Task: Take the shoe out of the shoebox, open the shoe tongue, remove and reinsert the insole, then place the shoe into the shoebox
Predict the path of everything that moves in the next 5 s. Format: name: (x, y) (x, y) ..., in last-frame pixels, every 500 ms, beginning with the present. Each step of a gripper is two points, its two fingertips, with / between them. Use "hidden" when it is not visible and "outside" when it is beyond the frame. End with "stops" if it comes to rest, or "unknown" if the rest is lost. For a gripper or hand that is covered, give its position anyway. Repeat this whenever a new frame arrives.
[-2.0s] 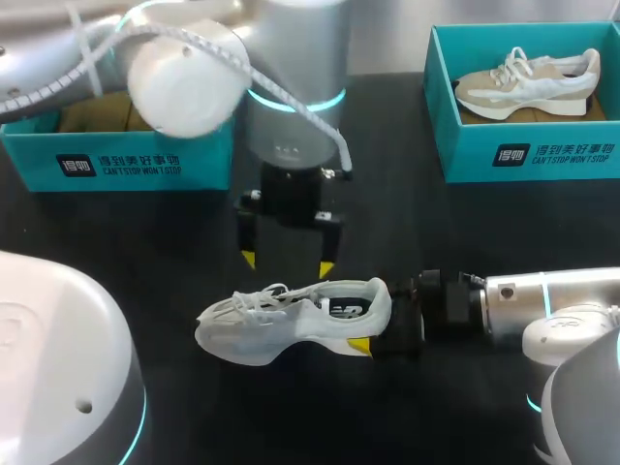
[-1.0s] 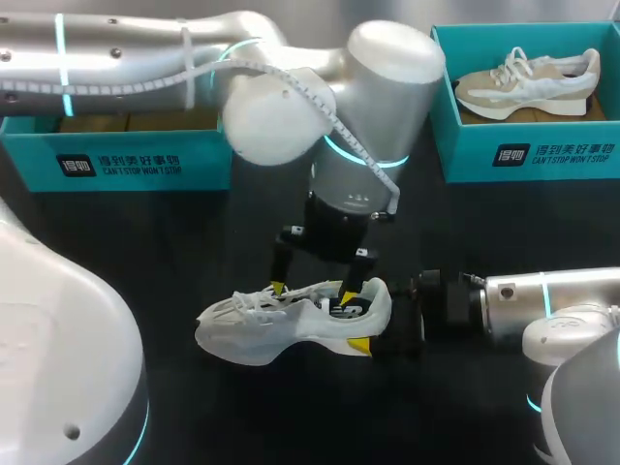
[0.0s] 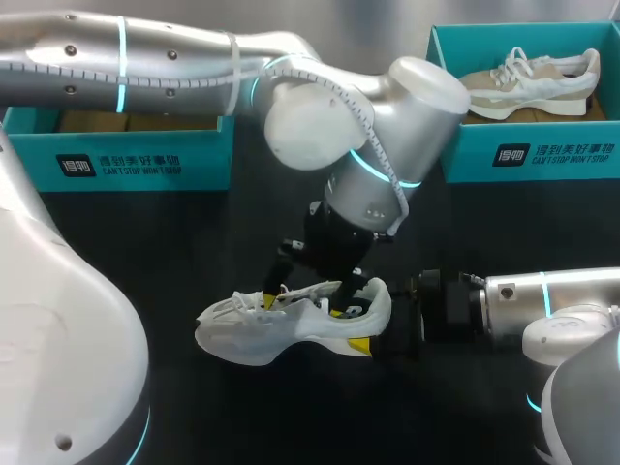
robot's left gripper: (268, 312)/(319, 323) (268, 309)/(310, 317) (270, 303)/(300, 307) (278, 297)/(281, 297) (243, 303)/(246, 303) (212, 311)/(215, 311) (200, 334)/(202, 333) (179, 336)/(195, 330) (174, 319)/(205, 311) (193, 281)/(226, 279) (229, 248)/(250, 253)

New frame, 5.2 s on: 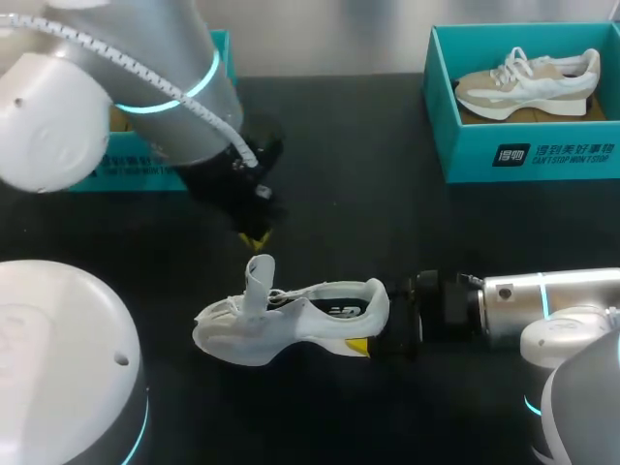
robot's left gripper: (256, 246)/(261, 248) (293, 241)/(293, 242) (310, 244)/(311, 245) (327, 261)/(327, 262) (336, 286)/(336, 287) (334, 293)/(334, 294) (343, 308)/(342, 309) (349, 314)/(349, 315) (342, 327)/(342, 328) (316, 334)/(316, 335) (313, 339)/(312, 343)

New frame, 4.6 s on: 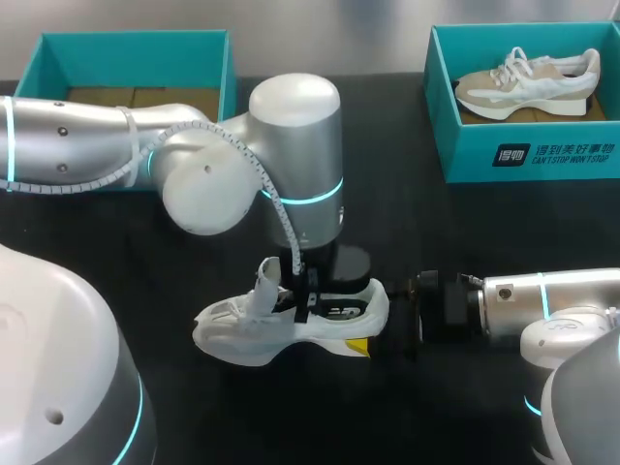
blue and black insole: (300, 318) (300, 320) (300, 321) (299, 319) (299, 315) (300, 311) (301, 304) (302, 298) (313, 293) (325, 292) (327, 293)
robot's left gripper: (312, 336)/(312, 336) (313, 337)/(312, 346) (312, 331)/(310, 348) (307, 324)/(307, 339) (306, 320)/(306, 322) (306, 311)/(306, 312) (300, 304)/(300, 306) (294, 299)/(294, 301) (310, 292)/(310, 294) (334, 287)/(335, 295) (332, 264)/(339, 312)

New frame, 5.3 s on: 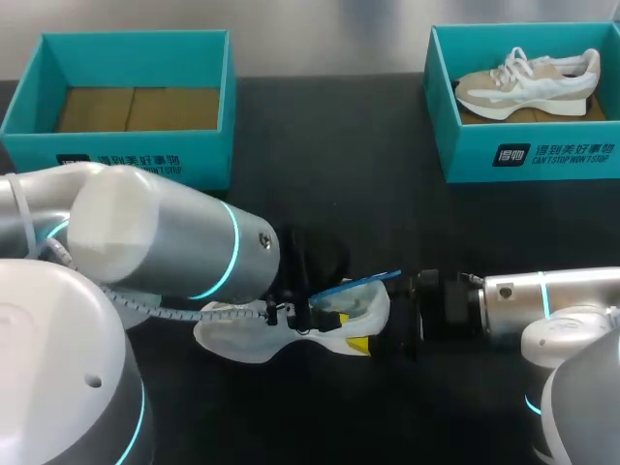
blue and black insole: (327, 294) (327, 294) (327, 294) (331, 290) (342, 281) (354, 273) (376, 262) (398, 236) (394, 221) (391, 206) (386, 193)
robot's left gripper: (330, 264)/(342, 320) (332, 268)/(345, 317) (342, 277)/(352, 307) (348, 284)/(353, 298) (363, 280)/(364, 283) (383, 269)/(385, 272) (410, 262)/(410, 266) (433, 225)/(433, 229) (417, 210)/(418, 214) (418, 200)/(419, 203) (403, 182)/(403, 186)

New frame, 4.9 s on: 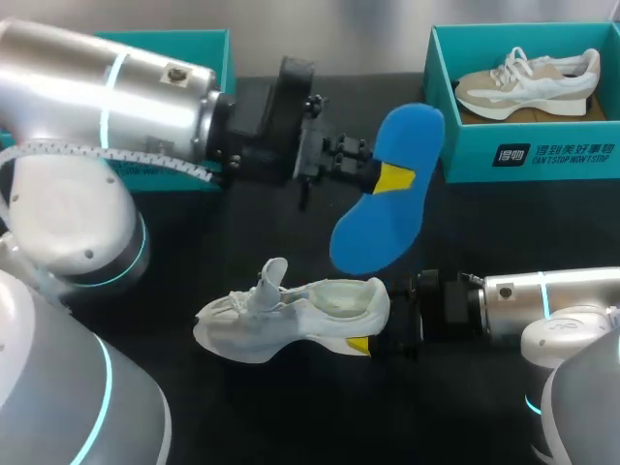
blue and black insole: (388, 194) (378, 190) (358, 190) (330, 193) (325, 196) stops
robot's left gripper: (411, 181)/(411, 184) (391, 175)/(391, 179) (374, 164)/(374, 167) (340, 173)/(340, 177) stops
robot's right gripper: (348, 346)/(351, 305) (348, 346)/(351, 305) (348, 346)/(351, 305) (348, 346)/(351, 305) (348, 346)/(351, 305) (349, 345)/(353, 303) (364, 347)/(370, 300) (379, 338)/(384, 293) (379, 330)/(387, 285) (377, 321)/(388, 274) (372, 317)/(380, 269)

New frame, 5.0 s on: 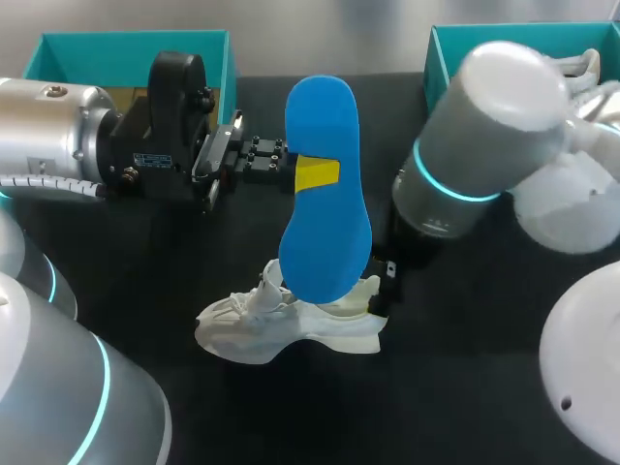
white sneaker: (293, 319) (293, 319) (293, 319) (293, 319) (293, 319) (293, 318) (291, 316) (290, 297) (290, 284) (300, 282) (312, 279)
robot's right gripper: (372, 317)/(380, 269) (368, 317)/(375, 269) (357, 311)/(365, 262) (339, 303)/(342, 256) (333, 310)/(335, 266) (327, 305)/(328, 286) (325, 299)/(326, 297) (327, 288)/(328, 286) (330, 281)/(331, 280) (337, 288)/(339, 287) (350, 296)/(352, 295)

